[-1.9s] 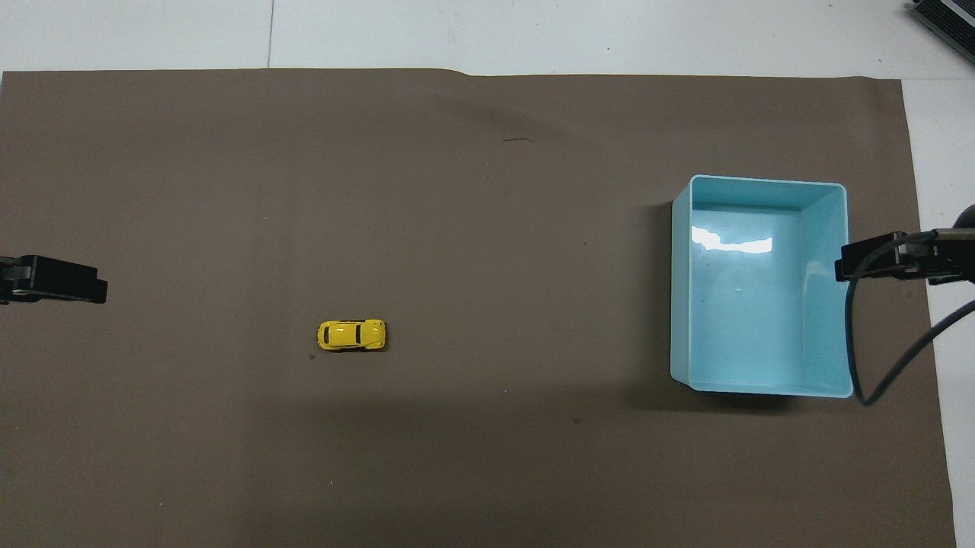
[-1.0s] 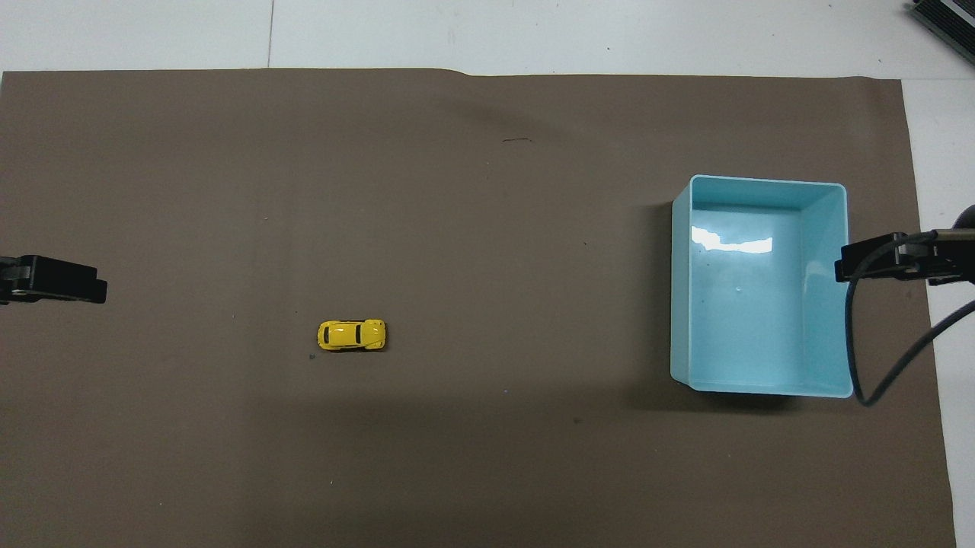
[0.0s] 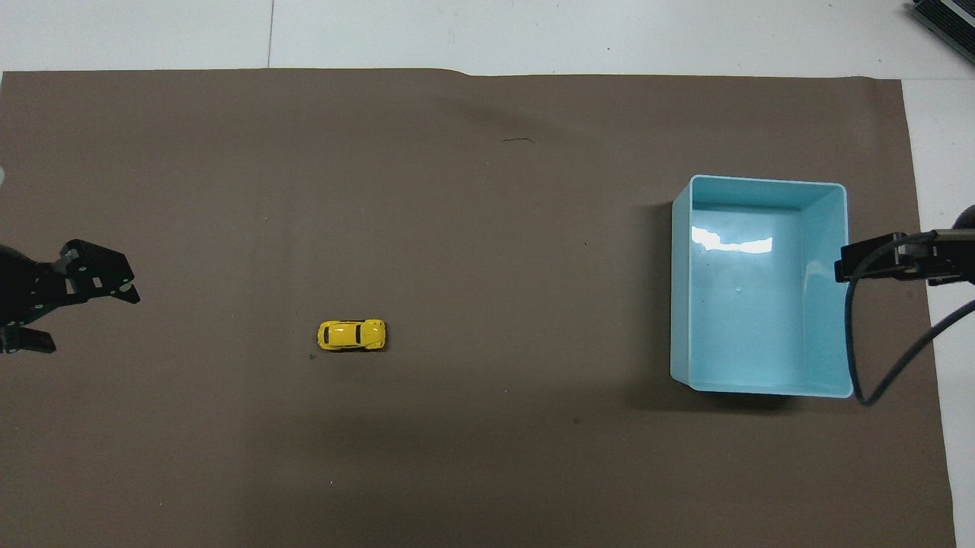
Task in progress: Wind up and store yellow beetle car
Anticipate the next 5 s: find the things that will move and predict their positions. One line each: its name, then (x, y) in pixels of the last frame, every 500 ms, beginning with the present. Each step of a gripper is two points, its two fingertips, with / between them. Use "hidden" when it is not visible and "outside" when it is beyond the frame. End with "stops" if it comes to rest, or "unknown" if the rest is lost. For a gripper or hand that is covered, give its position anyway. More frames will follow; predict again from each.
yellow beetle toy car: (352, 335) (352, 335) (352, 335) (352, 335) (352, 335) (352, 335) (352, 333) (348, 332) (325, 332) (295, 331) (288, 331)
robot's left gripper: (128, 295)/(49, 342) (161, 286)/(117, 357) (189, 267)/(182, 338) (254, 284)/(259, 348) (308, 293)/(319, 350) (327, 295)/(342, 347) (341, 309)/(353, 350) (346, 318)/(352, 342) (320, 319)/(325, 343) (282, 318)/(286, 341) (280, 317)/(284, 341)

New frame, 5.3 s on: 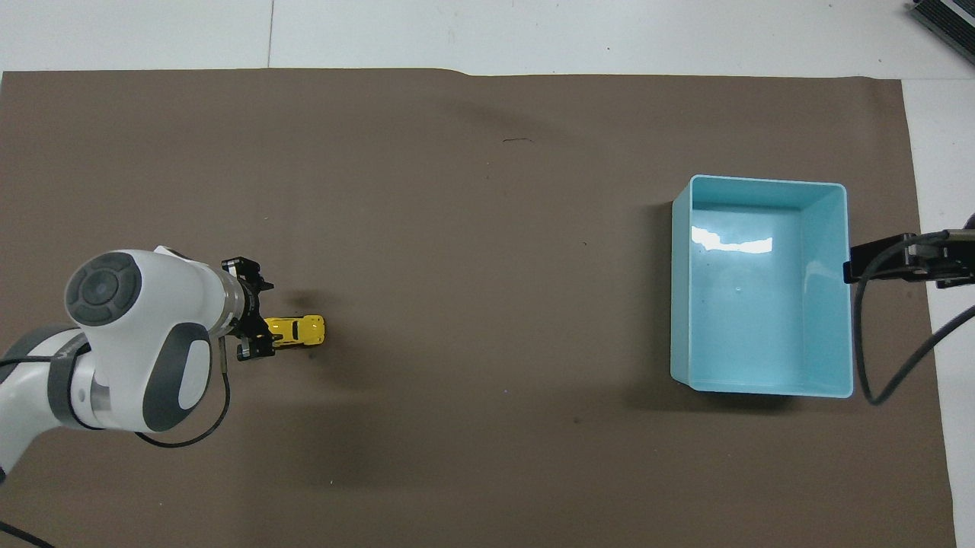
yellow beetle toy car: (291, 332) (417, 325) (593, 312) (630, 309) stops
robot's left gripper: (268, 291)/(276, 334) (237, 249)/(250, 307) (239, 251)/(251, 308) (235, 241)/(248, 299) (211, 212)/(227, 275) (187, 195)/(186, 265) (160, 179)/(134, 252) (132, 180)/(78, 241) (139, 235)/(61, 258) (140, 261)/(58, 269) (134, 260)/(50, 266)
robot's right gripper: (940, 277)/(852, 273) (940, 277)/(852, 273) (940, 277)/(852, 273) (926, 278)/(839, 275) (855, 258)/(776, 251) (778, 261)/(710, 231) (709, 275)/(668, 222) (657, 291)/(643, 235) (636, 323)/(628, 270) (636, 337)/(627, 285) (637, 326)/(632, 299)

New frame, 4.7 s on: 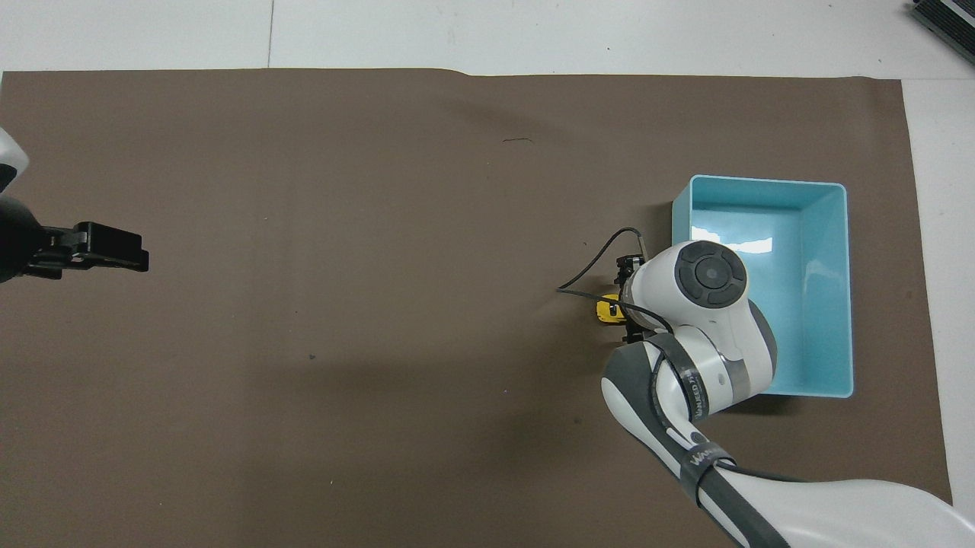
yellow beetle toy car: (629, 309) (629, 305) (634, 298) (670, 282) (733, 276) (767, 282) (793, 287) (787, 297) (764, 313) (756, 320) (750, 326)
robot's left gripper: (141, 261)/(59, 269) (126, 263)/(40, 270) (111, 258)/(23, 266) (109, 258)/(20, 266) (102, 266)/(12, 273) (97, 267)/(6, 274) (91, 260)/outside (88, 257)/outside (93, 258)/outside (84, 259)/outside (84, 259)/outside
robot's right gripper: (640, 337)/(631, 286) (636, 324)/(631, 299) (638, 311)/(632, 284) (681, 293)/(670, 266) (747, 285)/(723, 264) (804, 289)/(772, 280) (817, 292)/(786, 292) (788, 309)/(760, 310) (771, 325)/(745, 325) (766, 327)/(740, 327) (795, 317)/(739, 316)

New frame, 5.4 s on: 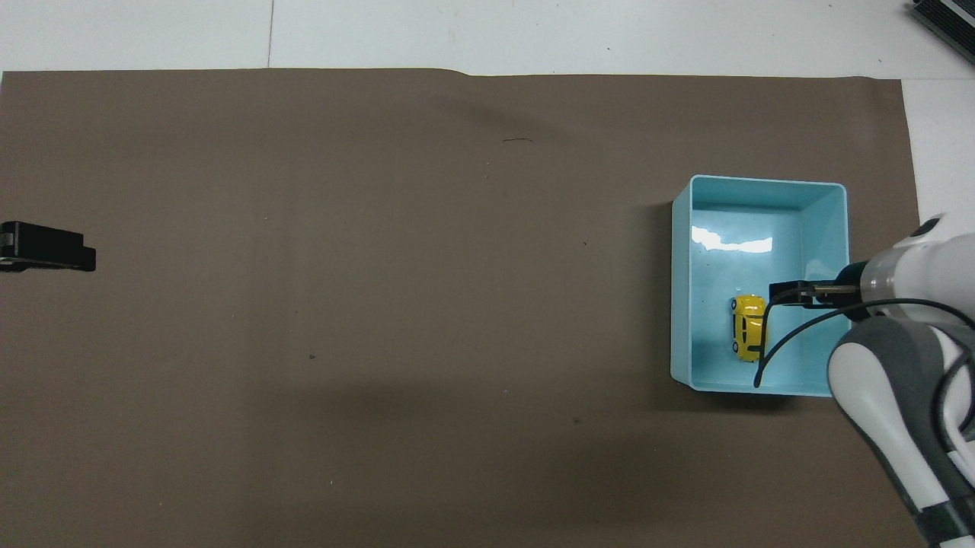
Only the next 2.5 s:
robot's right gripper: (844, 298)/(780, 296) (890, 281)/(815, 276) (924, 280)/(839, 276) (973, 292)/(879, 287) (971, 291)/(876, 286) (966, 287)/(872, 282)

